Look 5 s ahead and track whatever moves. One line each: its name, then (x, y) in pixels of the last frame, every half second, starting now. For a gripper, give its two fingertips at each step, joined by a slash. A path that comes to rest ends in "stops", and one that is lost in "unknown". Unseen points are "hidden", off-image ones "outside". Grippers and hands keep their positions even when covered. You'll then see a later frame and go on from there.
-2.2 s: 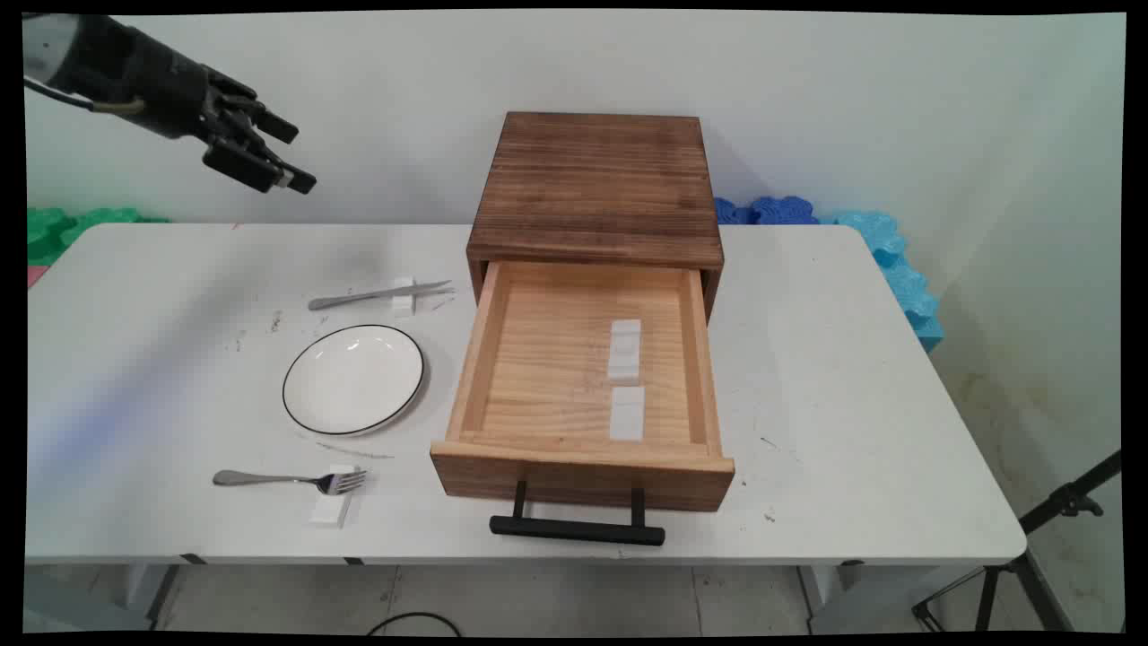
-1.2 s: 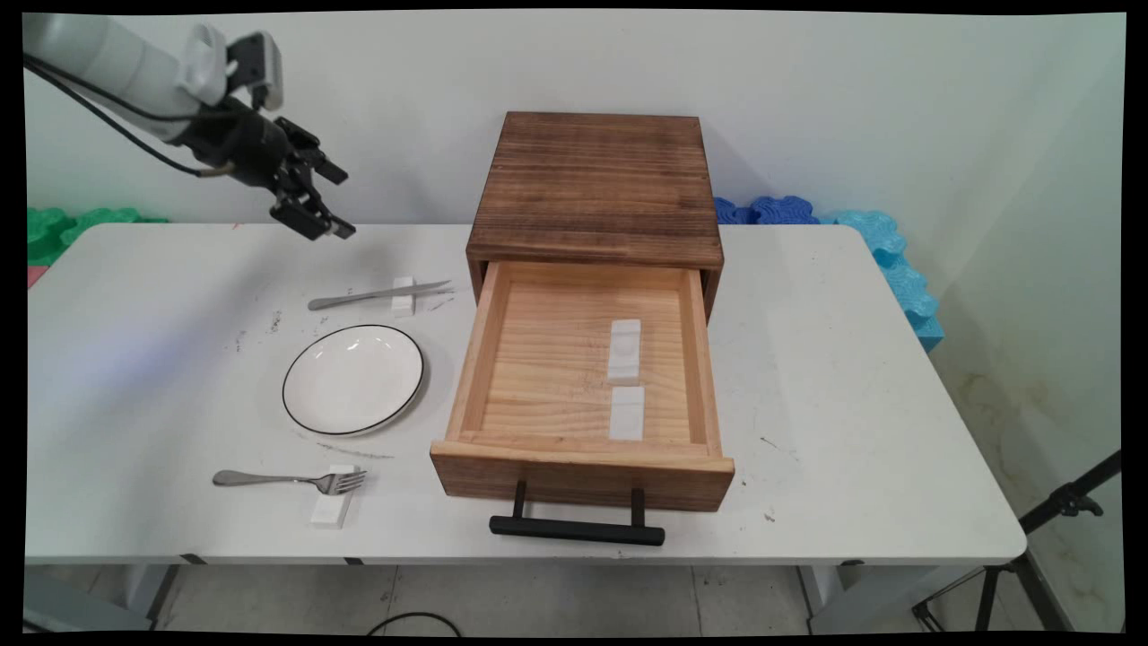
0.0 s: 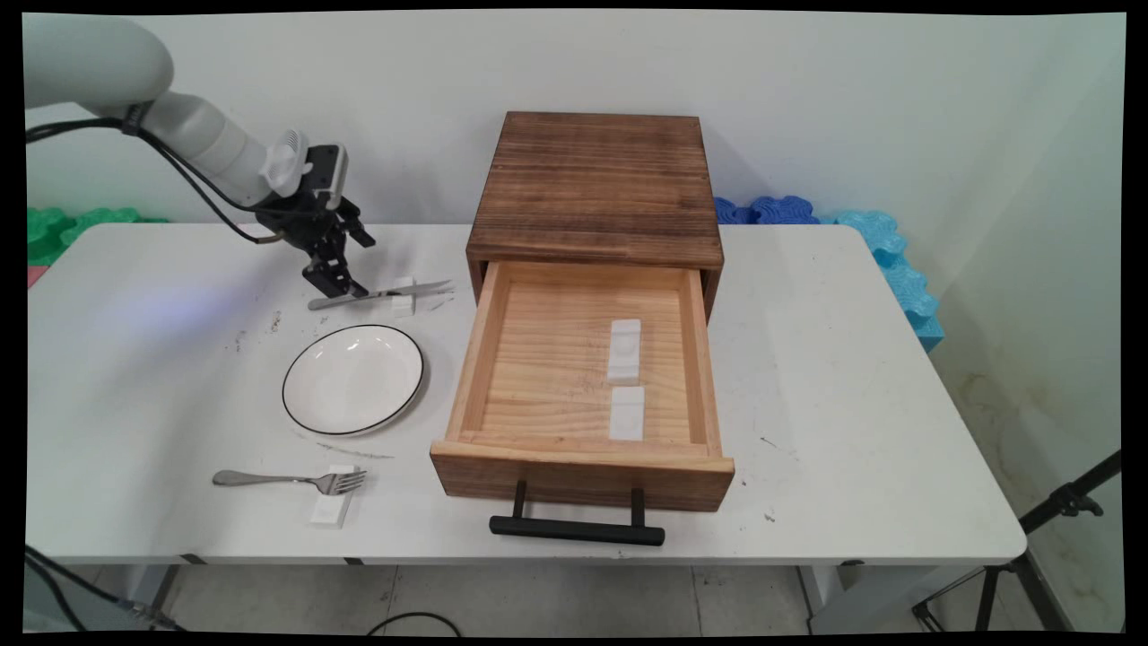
silver table knife: (380, 294) (380, 294) (380, 294) (380, 294) (380, 294) (378, 293) (375, 290) (371, 286) (371, 271) (371, 257) (375, 244)
black robot gripper: (364, 293)/(371, 242) (370, 301)/(381, 253) (375, 305)/(386, 258) (375, 307)/(385, 263) (376, 307)/(384, 273) (376, 304)/(382, 279) (373, 298)/(378, 281) (371, 292)/(375, 283) (371, 278)/(375, 268) (370, 265)/(375, 253) (373, 253)/(379, 240)

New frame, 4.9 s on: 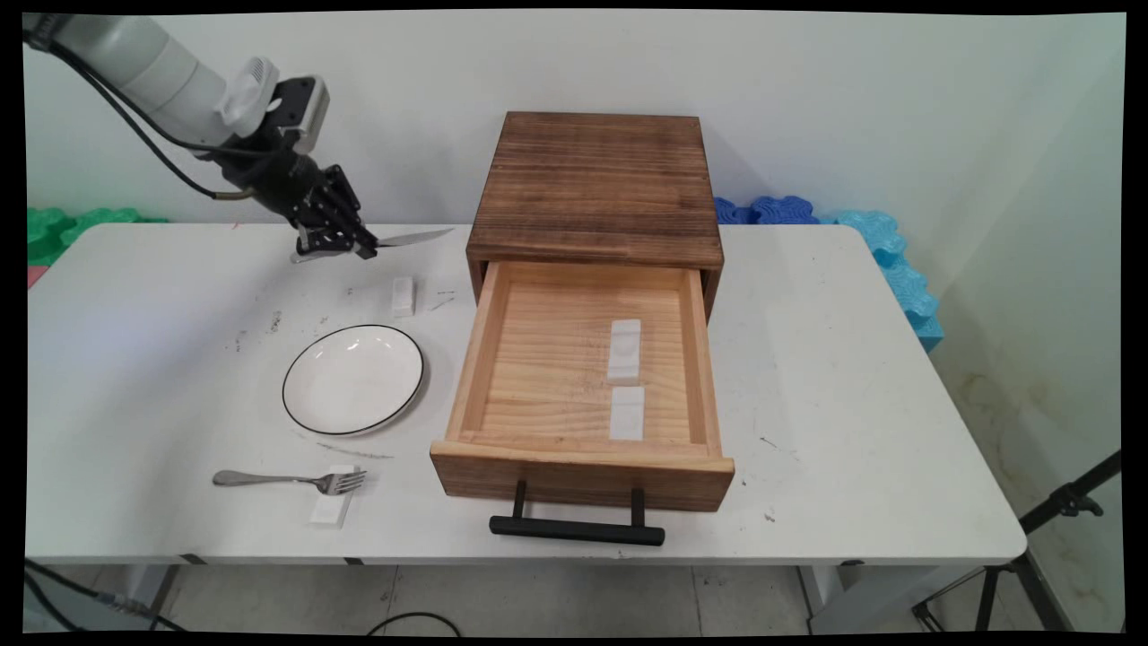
silver table knife: (371, 244) (402, 242) (445, 246) (490, 258) (535, 271) (570, 283) (590, 295) (600, 307) (603, 316) (604, 326) (606, 334)
black robot gripper: (370, 253)/(375, 240) (398, 252)/(406, 239) (440, 256)/(447, 243) (484, 266)/(491, 254) (528, 280)/(535, 267) (565, 291)/(572, 279) (585, 303)/(591, 292) (595, 316)/(600, 304) (598, 324)/(604, 313) (601, 333)/(605, 322) (604, 341)/(607, 330)

